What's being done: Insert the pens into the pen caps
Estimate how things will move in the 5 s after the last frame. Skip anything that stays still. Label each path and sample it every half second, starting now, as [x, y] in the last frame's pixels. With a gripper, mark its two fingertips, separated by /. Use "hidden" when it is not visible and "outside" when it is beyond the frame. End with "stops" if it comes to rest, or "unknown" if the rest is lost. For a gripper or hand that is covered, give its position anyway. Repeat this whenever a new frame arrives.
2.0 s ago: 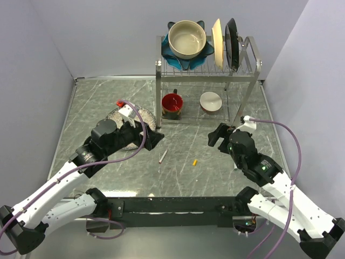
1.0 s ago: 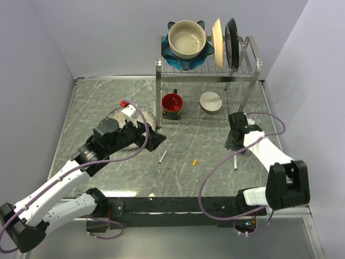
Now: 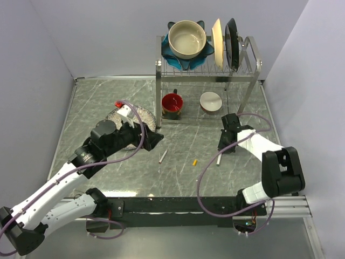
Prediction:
white marker pen: [220, 154] [205, 143] [196, 142] [197, 140] [199, 141] [200, 142] [204, 143] [208, 147] [209, 149] [207, 149] [204, 153]
robot's left gripper: [148, 128]/[163, 135] [161, 143]/[170, 146] [182, 149]/[188, 151] [197, 153]/[197, 153] [198, 154]/[198, 154] [194, 152]/[200, 155] [134, 128]/[147, 118] [85, 116]/[103, 105] [77, 116]/[96, 110] [71, 112]/[91, 108] [78, 109]/[94, 114]
robot's right gripper: [220, 152]/[222, 152] [205, 137]/[206, 137] [196, 135]/[197, 136] [197, 136]/[197, 136] [195, 143]/[196, 143] [194, 144]/[194, 144] [202, 144]/[202, 144] [205, 148]/[205, 148] [205, 150]/[206, 150] [204, 150]/[204, 150] [202, 153]/[203, 153]

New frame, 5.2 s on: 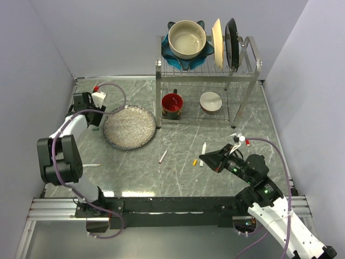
white marker pen: [203, 154] [203, 155] [203, 156] [203, 155] [204, 154] [205, 154] [206, 154] [207, 153] [208, 152] [199, 153] [171, 159]
green pen cap: [95, 129] hidden hidden hidden hidden hidden [95, 129] [96, 128] [107, 123] [134, 122] [147, 135]
robot's left gripper: [86, 116]/[97, 121] [90, 122]/[100, 129] [90, 122]/[98, 129] [92, 125]/[98, 131] [93, 129]/[96, 130] [93, 130]/[96, 132] [94, 131]/[95, 131] [94, 130]/[95, 130] [100, 117]/[100, 117] [138, 123]/[138, 123] [149, 139]/[149, 140]
robot's right gripper: [200, 155]/[200, 155] [200, 157]/[201, 156] [200, 157]/[200, 157] [200, 157]/[200, 156] [201, 156]/[201, 155] [202, 155]/[203, 155] [203, 155]/[203, 154] [204, 154]/[205, 153] [207, 152]/[208, 152] [193, 155]/[194, 154] [166, 159]/[166, 158]

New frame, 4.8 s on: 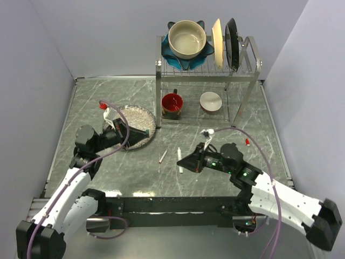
white marker pen: [180, 160] [156, 158] [151, 158] [149, 160] [148, 159] [147, 159] [147, 158] [146, 156] [146, 154] [143, 149] [141, 149]
green pen cap: [147, 133] [146, 138] [145, 138] [145, 139] [143, 140] [143, 139] [142, 139] [142, 140] [141, 139] [139, 136] [137, 136]
robot's left gripper: [148, 134]/[148, 134] [147, 140]/[147, 140] [146, 139]/[146, 139] [145, 140]/[145, 140] [144, 141]/[144, 141] [143, 140]/[143, 140] [143, 140]/[143, 140] [142, 142]/[142, 142] [142, 141]/[142, 141] [141, 142]/[143, 144] [142, 144]/[142, 145]
robot's right gripper: [177, 162]/[178, 161] [153, 160]/[153, 159] [148, 161]/[149, 160] [147, 162]/[147, 162] [146, 162]/[146, 161] [145, 161]/[145, 161] [145, 161]/[145, 160] [146, 159]/[146, 158] [144, 156]/[145, 155] [140, 150]/[141, 150] [138, 153]/[140, 152]

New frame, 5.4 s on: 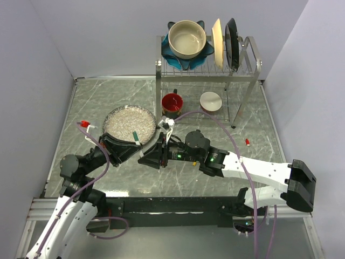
white marker pen: [140, 149] [139, 148] [140, 147] [145, 146] [148, 147] [147, 148] [147, 149] [147, 153] [147, 153] [144, 148] [143, 145]
green pen cap: [135, 136] [135, 135] [137, 134] [142, 133] [144, 134] [144, 135] [144, 137] [143, 141] [142, 141] [139, 137] [137, 133]
robot's left gripper: [141, 145]/[141, 145] [140, 142]/[140, 146] [139, 139]/[141, 153] [137, 128]/[143, 137] [140, 131]/[143, 143] [144, 130]/[146, 137] [145, 131]/[145, 135] [145, 139]/[145, 139] [143, 140]/[143, 140] [140, 137]/[140, 137] [139, 132]/[139, 132]
robot's right gripper: [138, 161]/[140, 157] [138, 159]/[138, 159] [139, 159]/[139, 158] [143, 157]/[144, 156] [146, 159]/[146, 158] [146, 160]/[146, 159] [146, 161]/[146, 160] [146, 164]/[147, 163] [147, 162]/[148, 161] [148, 158]/[148, 157] [144, 153]/[145, 152]

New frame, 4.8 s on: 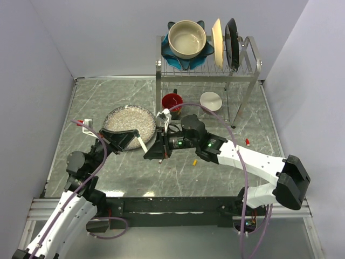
white marker pen: [143, 145] [143, 143] [142, 139] [141, 135] [141, 131] [145, 131] [156, 135] [175, 142] [195, 150] [206, 155] [206, 155]
green pen cap: [137, 134] [137, 131] [135, 128] [133, 124] [133, 120] [138, 118] [158, 121] hidden hidden hidden hidden
robot's left gripper: [139, 133]/[139, 133] [139, 131]/[139, 131] [137, 127]/[138, 127] [137, 125]/[137, 125] [138, 120]/[139, 120] [141, 122]/[141, 122] [160, 126]/[163, 129] [151, 116]/[163, 124] [137, 139]/[153, 141] [134, 143]/[151, 145] [141, 149]/[157, 151]
robot's right gripper: [144, 154]/[144, 153] [144, 151]/[145, 151] [143, 147]/[143, 146] [143, 144]/[143, 143] [141, 137]/[141, 136] [142, 133]/[142, 132] [152, 136]/[152, 134] [172, 148]/[173, 147] [204, 157]/[206, 157] stops

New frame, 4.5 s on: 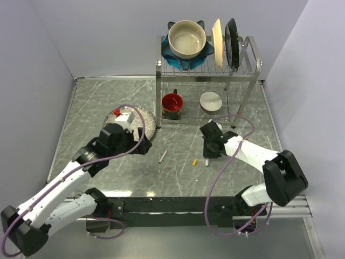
thin white pen with red ends: [163, 156] [163, 156] [163, 156] [163, 156] [163, 156] [163, 156] [171, 155] [180, 153] [188, 152] [191, 151] [192, 151]
robot's left gripper: [133, 142]/[151, 144] [141, 149]/[157, 151] [150, 147]/[165, 150] [163, 145]/[172, 148] [163, 148]/[168, 150] [163, 149]/[169, 151] [165, 153]/[168, 154] [170, 157]/[171, 157] [190, 145]/[191, 146] [193, 145]/[193, 145] [193, 145]/[193, 145]
robot's right gripper: [207, 156]/[208, 157] [205, 155]/[208, 156] [204, 146]/[211, 147] [204, 144]/[210, 144] [206, 145]/[210, 145] [208, 146]/[213, 146] [208, 148]/[213, 148] [198, 156]/[204, 154] [191, 161]/[194, 158] [190, 158]/[191, 155] [190, 153]/[190, 152]

